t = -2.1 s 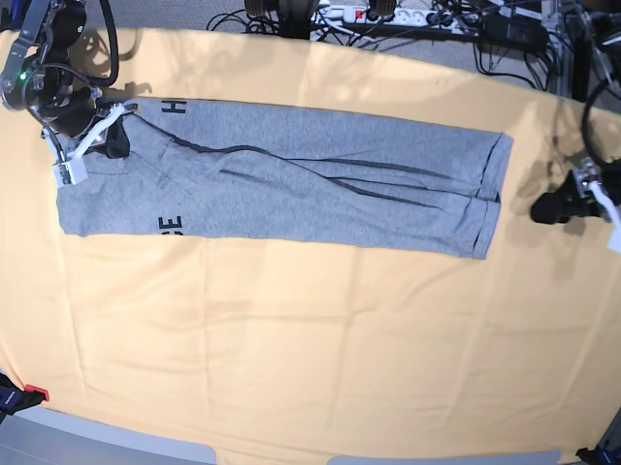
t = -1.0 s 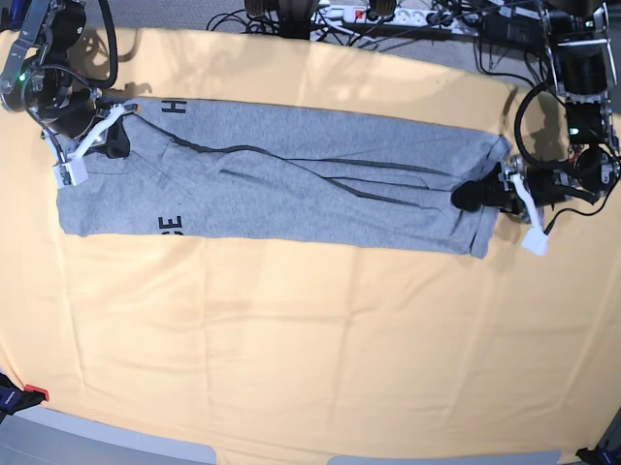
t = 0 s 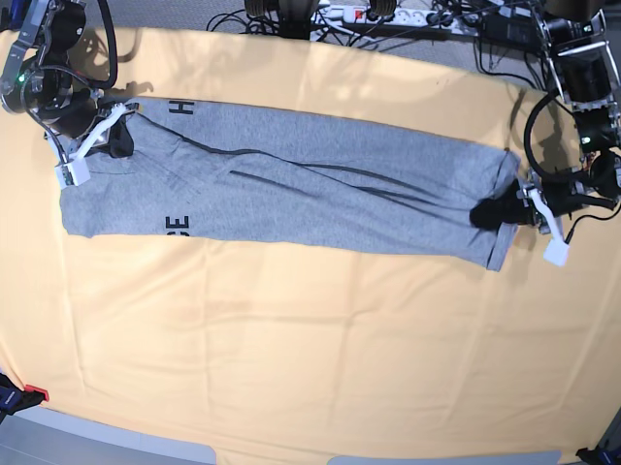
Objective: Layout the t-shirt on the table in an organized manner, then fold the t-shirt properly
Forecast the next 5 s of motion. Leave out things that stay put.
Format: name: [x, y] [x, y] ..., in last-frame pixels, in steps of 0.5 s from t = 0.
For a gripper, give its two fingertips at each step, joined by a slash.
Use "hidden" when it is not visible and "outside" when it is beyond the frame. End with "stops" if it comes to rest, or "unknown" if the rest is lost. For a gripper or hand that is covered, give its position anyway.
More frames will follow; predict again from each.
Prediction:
grey t-shirt: [280, 180] [268, 178] [236, 177] [221, 176] [211, 175] stops
robot's left gripper: [480, 222]/[478, 222] [443, 216]/[441, 215] [369, 216]/[367, 212] [299, 202]/[297, 199] [279, 217]/[265, 192] [276, 214]/[276, 214] [383, 249]/[383, 249] [456, 231]/[456, 231] [464, 231]/[464, 231] stops
robot's right gripper: [138, 147]/[137, 148] [138, 147]/[137, 147] [138, 147]/[137, 147] [138, 146]/[137, 146] [138, 145]/[137, 146] [138, 145]/[137, 146] [131, 167]/[130, 168] [57, 176]/[29, 173] [77, 156]/[57, 151] [81, 160]/[61, 155] [79, 161]/[64, 154]

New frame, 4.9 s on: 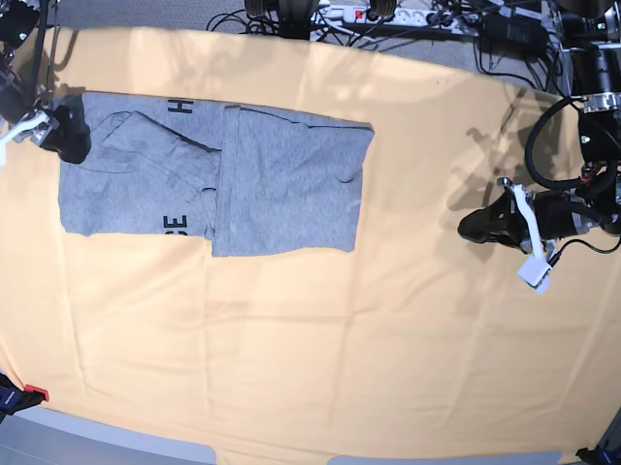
grey t-shirt: [211, 174] [212, 175] [209, 178] [198, 184] [220, 191] [260, 194] [299, 175] [314, 163] stops
robot's left gripper: [464, 231]/[464, 231] [464, 231]/[464, 231] [464, 231]/[464, 231] [464, 231]/[464, 231] [464, 232]/[464, 232] [464, 232]/[464, 232] [464, 235]/[464, 235] [455, 230]/[455, 229] [374, 157]/[374, 156] [361, 84]/[361, 84] [346, 75]/[346, 75]
robot's right gripper: [80, 162]/[62, 157] [99, 156]/[88, 152] [95, 170]/[93, 169] [66, 203]/[62, 205] [146, 197]/[140, 201] [280, 194]/[275, 201] [375, 142]/[351, 198] [299, 231]/[297, 234] [275, 273]/[274, 274] [283, 240]/[283, 241] [219, 270]/[218, 271]

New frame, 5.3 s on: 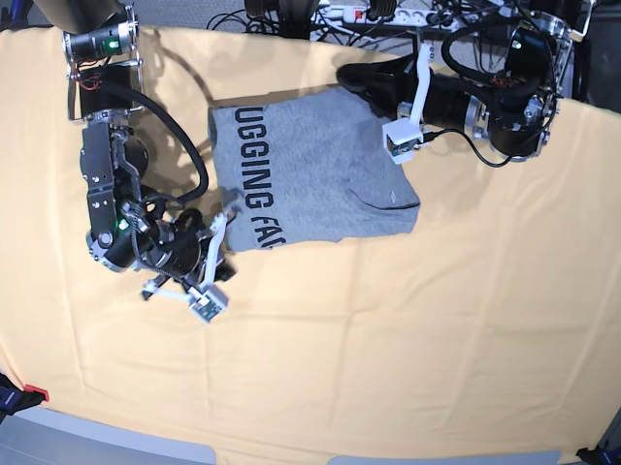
grey t-shirt: [309, 167] [307, 168] [307, 164] [310, 173] [314, 182] [317, 192] [326, 164] [328, 156] [327, 155] [325, 150] [325, 148]
robot's left gripper: [344, 77]/[344, 77] [327, 81]/[327, 81] [361, 103]/[361, 103] [393, 187]/[393, 187] [423, 258]/[423, 258] [501, 310]/[501, 310] [484, 252]/[484, 252] [478, 234]/[477, 234] [419, 133]/[419, 133] [381, 100]/[380, 100] [390, 120]/[389, 120]
robot's right gripper: [241, 274]/[240, 274] [262, 266]/[261, 267] [253, 226]/[253, 228] [220, 186]/[219, 187] [205, 188]/[205, 189] [235, 190]/[234, 191] [262, 111]/[261, 112] [226, 154]/[225, 155] [174, 160]/[173, 161] [173, 162]/[172, 163] [167, 164]/[166, 165]

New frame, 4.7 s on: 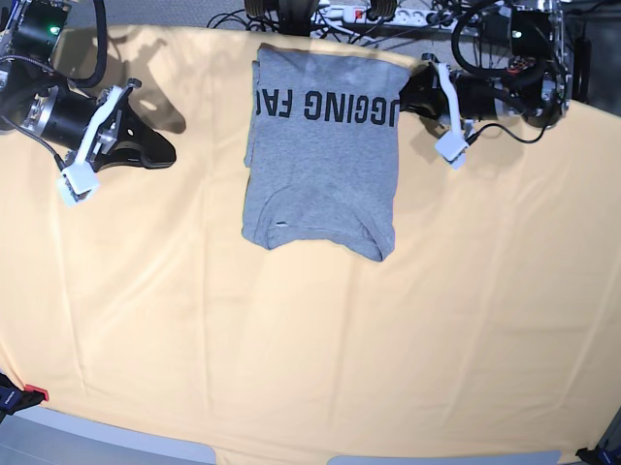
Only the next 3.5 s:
robot's left gripper: [386, 98]/[386, 98] [416, 133]/[415, 133] [446, 87]/[446, 86] outside outside outside [427, 23]/[426, 23] [368, 45]/[368, 45]
robot's right gripper: [173, 161]/[172, 163] [140, 173]/[139, 174] [98, 88]/[97, 89] outside outside outside outside [229, 24]/[228, 24]

